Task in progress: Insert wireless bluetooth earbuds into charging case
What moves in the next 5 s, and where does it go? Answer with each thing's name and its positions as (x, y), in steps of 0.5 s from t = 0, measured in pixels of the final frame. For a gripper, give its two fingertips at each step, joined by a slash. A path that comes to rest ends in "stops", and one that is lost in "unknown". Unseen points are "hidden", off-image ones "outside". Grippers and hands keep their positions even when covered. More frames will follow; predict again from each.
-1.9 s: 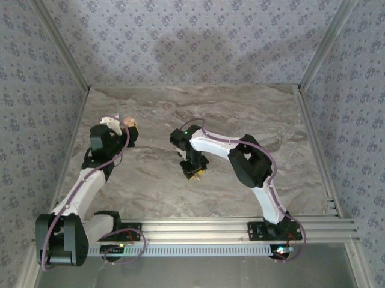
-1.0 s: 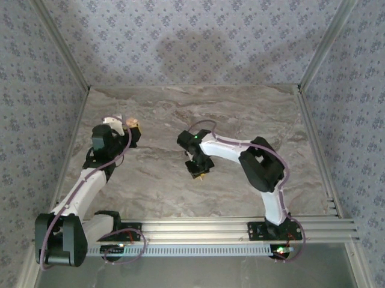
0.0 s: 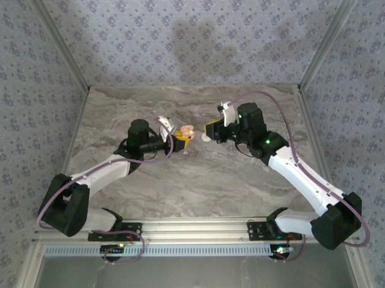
pink charging case: (188, 132) (188, 131) (187, 130) (187, 129) (187, 128) (187, 129) (187, 130) (186, 128) (185, 127) (182, 127) (180, 128)
pink earbud: hidden (186, 129) hidden hidden hidden hidden (185, 130) hidden hidden (180, 129) (178, 131)
robot's left gripper: (188, 136)/(189, 139) (191, 135)/(193, 139) (192, 133)/(193, 137) (191, 132)/(193, 136) (191, 131)/(192, 134) (190, 131)/(192, 134) (190, 132)/(192, 136) (190, 129)/(192, 133) (189, 127)/(192, 131) (181, 131)/(184, 134) (179, 132)/(182, 135)
robot's right gripper: (205, 127)/(208, 126) (189, 130)/(192, 127) (185, 128)/(188, 125) (187, 128)/(189, 125) (185, 131)/(187, 128) (187, 128)/(189, 125) (187, 127)/(189, 124) (185, 127)/(187, 124) (184, 124)/(186, 121) (199, 138)/(202, 136) (217, 163)/(220, 163)

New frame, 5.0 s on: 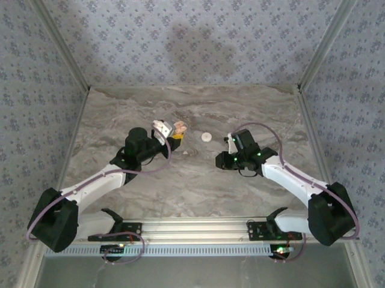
pink charging case: (180, 128) (180, 129) (179, 130) (179, 130) (179, 131) (179, 131) (179, 131) (185, 133) (191, 135) (192, 133) (193, 131)
pink earbud: (178, 131) (178, 131) (177, 132) (177, 133) (177, 133) (177, 133) (177, 134) (183, 135) (188, 137) hidden hidden
robot's left gripper: (179, 132)/(182, 135) (179, 133)/(182, 136) (178, 133)/(181, 136) (178, 134)/(181, 137) (178, 134)/(180, 137) (177, 134)/(180, 137) (177, 135)/(180, 138) (183, 136)/(185, 139) (192, 137)/(193, 140) (196, 135)/(197, 138) (196, 134)/(197, 137)
robot's right gripper: (217, 163)/(220, 163) (224, 173)/(228, 174) (225, 177)/(230, 178) (223, 169)/(230, 170) (224, 177)/(231, 179) (225, 178)/(230, 179) (226, 178)/(230, 179) (220, 155)/(224, 156) (211, 133)/(214, 132) (195, 127)/(198, 125) (191, 128)/(194, 126)

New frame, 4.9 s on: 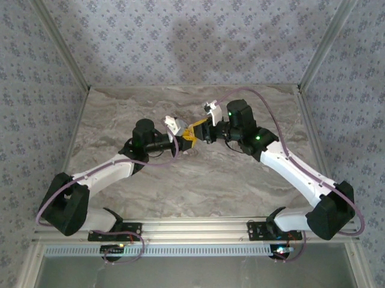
robot's right gripper: (192, 129)/(194, 127) (190, 128)/(193, 126) (192, 129)/(194, 127) (193, 131)/(195, 128) (193, 131)/(197, 127) (193, 130)/(198, 124) (193, 128)/(199, 121) (199, 126)/(202, 124) (197, 127)/(199, 126) (195, 129)/(197, 128) (195, 125)/(198, 124)

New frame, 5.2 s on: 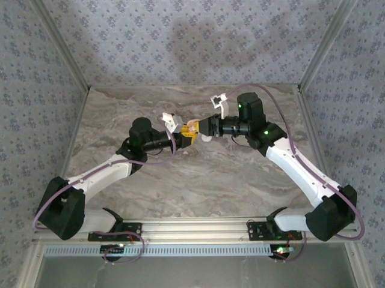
pink charging case: (194, 126) (194, 125) (194, 125) (194, 126) (194, 127) (195, 128) (196, 129) (196, 130) (197, 131) (197, 132) (195, 141)
robot's right gripper: (195, 125)/(199, 124) (197, 127)/(200, 125) (194, 129)/(197, 128) (194, 126)/(196, 125) (193, 127)/(196, 126) (195, 127)/(197, 126) (195, 129)/(197, 127) (197, 130)/(199, 127) (198, 128)/(201, 124) (202, 123)/(205, 117) (205, 121)/(212, 114)

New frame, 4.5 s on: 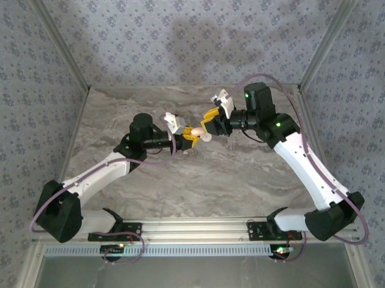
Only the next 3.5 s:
pink charging case: (197, 132) (195, 141) (192, 149) (188, 158) stops
robot's left gripper: (197, 134)/(199, 138) (197, 132)/(199, 135) (193, 149)/(196, 148) (186, 160)/(191, 159) (158, 155)/(176, 150) (107, 134)/(130, 131) (103, 146)/(124, 142) (105, 142)/(126, 138)
robot's right gripper: (202, 124)/(205, 118) (204, 121)/(212, 114) (219, 130)/(228, 133) (222, 132)/(232, 135) (244, 131)/(261, 137) (263, 139)/(284, 142) (256, 139)/(276, 140) (254, 139)/(274, 139)

